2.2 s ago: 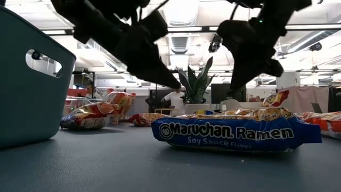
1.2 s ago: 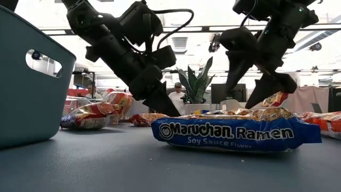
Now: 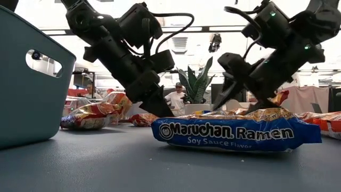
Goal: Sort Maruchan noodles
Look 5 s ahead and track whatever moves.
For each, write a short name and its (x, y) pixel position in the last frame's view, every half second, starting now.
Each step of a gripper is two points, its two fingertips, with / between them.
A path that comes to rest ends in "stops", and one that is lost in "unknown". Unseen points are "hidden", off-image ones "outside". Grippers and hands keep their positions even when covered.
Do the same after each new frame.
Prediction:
blue and yellow soy sauce ramen packet: (209, 118) (205, 113) (203, 107) (198, 98) (200, 100) (200, 98) (199, 92) (200, 90) (199, 75) (193, 23) hidden
robot's left gripper: (173, 120)/(173, 120) (169, 125)/(169, 125) (170, 114)/(170, 114) (158, 47)/(158, 47) (146, 42)/(146, 41) (171, 75)/(173, 66) (181, 89)/(182, 77) (191, 97)/(193, 90) (190, 86)/(191, 80) outside outside
robot's right gripper: (213, 109)/(230, 126) (198, 107)/(211, 124) (199, 101)/(207, 113) (195, 80)/(200, 88) (198, 87)/(200, 91) (198, 83)/(198, 84) (195, 75)/(196, 76) (195, 73)/(196, 74) (190, 42)/(193, 51) outside/(208, 10) (205, 2)/(209, 11)

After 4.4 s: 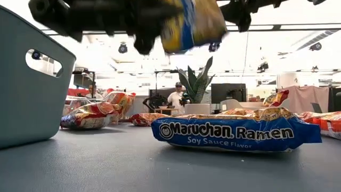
blue and yellow soy sauce ramen packet: (193, 23) hidden hidden (4, 7) hidden hidden hidden hidden hidden hidden hidden
robot's left gripper: (182, 20)/(181, 11) outside outside outside outside outside (6, 76)/outside (31, 52)/outside (29, 70)/outside (25, 76)/(23, 75) (43, 42)/(43, 42)
robot's right gripper: (203, 0)/(205, 13) (206, 0)/(209, 10) (206, 8)/(209, 16) (202, 21)/(206, 27) (201, 22)/(205, 28) (200, 23)/(205, 31) stops

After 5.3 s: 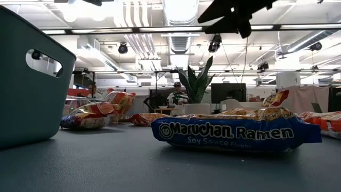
orange chicken ramen packet: (240, 116) (239, 116) (238, 116) (218, 114) (170, 111) (152, 114) (152, 120) (152, 120) (152, 120) (151, 118) (149, 116)
robot's left gripper: (99, 6)/(99, 6) (110, 21)/(110, 21) (109, 27)/(109, 27) (112, 29)/(112, 29) (123, 19)/(123, 19) (139, 32)/(139, 32) (138, 74)/(138, 74) (133, 100)/(133, 100) (130, 116)/(130, 116) (127, 118)/(127, 118) (127, 119)/(127, 119)
robot's right gripper: (199, 23)/(205, 32) (205, 56)/(211, 59) (238, 110)/(244, 106) (244, 120)/(247, 117) (181, 103)/(181, 103) (177, 97)/(182, 98) (196, 106)/(203, 106) (199, 97)/(207, 103) (179, 98)/(190, 114) (163, 102)/(174, 118) (154, 100)/(161, 113)

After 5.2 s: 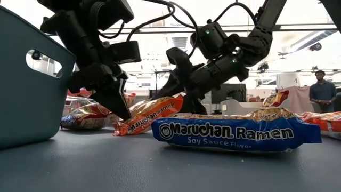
orange chicken ramen packet: (149, 115) (149, 114) (150, 109) (154, 104) (154, 102) (154, 101) (154, 101) (155, 92) (145, 44) (112, 38) (109, 57)
robot's left gripper: (128, 118)/(128, 118) (135, 98)/(135, 98) (142, 60)/(142, 57) (146, 69)/(145, 67) (151, 79)/(149, 77) (154, 87)/(152, 85) (153, 86)/(153, 86) (155, 76)/(154, 75) (144, 34)/(144, 31) (112, 28)/(116, 29) (104, 62)/(108, 64)
robot's right gripper: (155, 102)/(159, 111) (155, 100)/(158, 108) (159, 95)/(161, 100) (164, 92)/(166, 95) (167, 91)/(168, 91) (167, 91)/(168, 90) (167, 91)/(168, 89) (171, 66)/(172, 66) (182, 19)/(184, 21) (185, 22)/(187, 24) (188, 30)/(189, 32)

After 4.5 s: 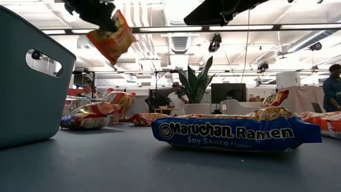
orange chicken ramen packet: (112, 38) (109, 57) (107, 76) (105, 92) (107, 99) (105, 103) stops
robot's left gripper: (112, 28)/(116, 29) (104, 62)/(108, 64) (103, 74)/(107, 76) (108, 88)/(111, 90) (110, 94)/(113, 96) (109, 93)/(116, 98) (112, 95)/(119, 99) (114, 94)/(121, 98) (123, 75)/(128, 78) (132, 56)/(136, 56) (125, 38)/(124, 35)
robot's right gripper: (185, 22)/(187, 24) (188, 30)/(189, 32) (189, 33)/(191, 35) (190, 36)/(192, 37) (190, 36)/(192, 38) (190, 36)/(192, 38) (190, 36)/(192, 38) (190, 36)/(192, 38) (188, 32)/(191, 35) (190, 37)/(194, 40) (189, 44)/(193, 49)

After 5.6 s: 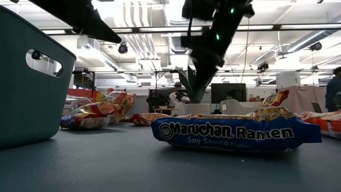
blue and yellow soy sauce ramen packet: hidden hidden hidden (198, 118) hidden hidden hidden (198, 118) (196, 115) (192, 110) (189, 105)
robot's left gripper: (120, 41)/(121, 40) (119, 42)/(120, 41) (119, 43)/(120, 42) (119, 43)/(120, 42) (119, 42)/(120, 42) (137, 38)/(138, 35) (171, 86)/(171, 86) (178, 118)/(178, 118) (171, 123)/(171, 123) (171, 124)/(171, 124) (166, 81)/(166, 81)
robot's right gripper: (196, 91)/(198, 90) (206, 116)/(205, 111) (210, 123)/(210, 119) (207, 119)/(207, 119) (179, 109)/(179, 109) (188, 95)/(188, 95) (214, 99)/(214, 99) (220, 107)/(225, 110) (205, 105)/(218, 117) (190, 109)/(198, 119) (189, 87)/(192, 93)

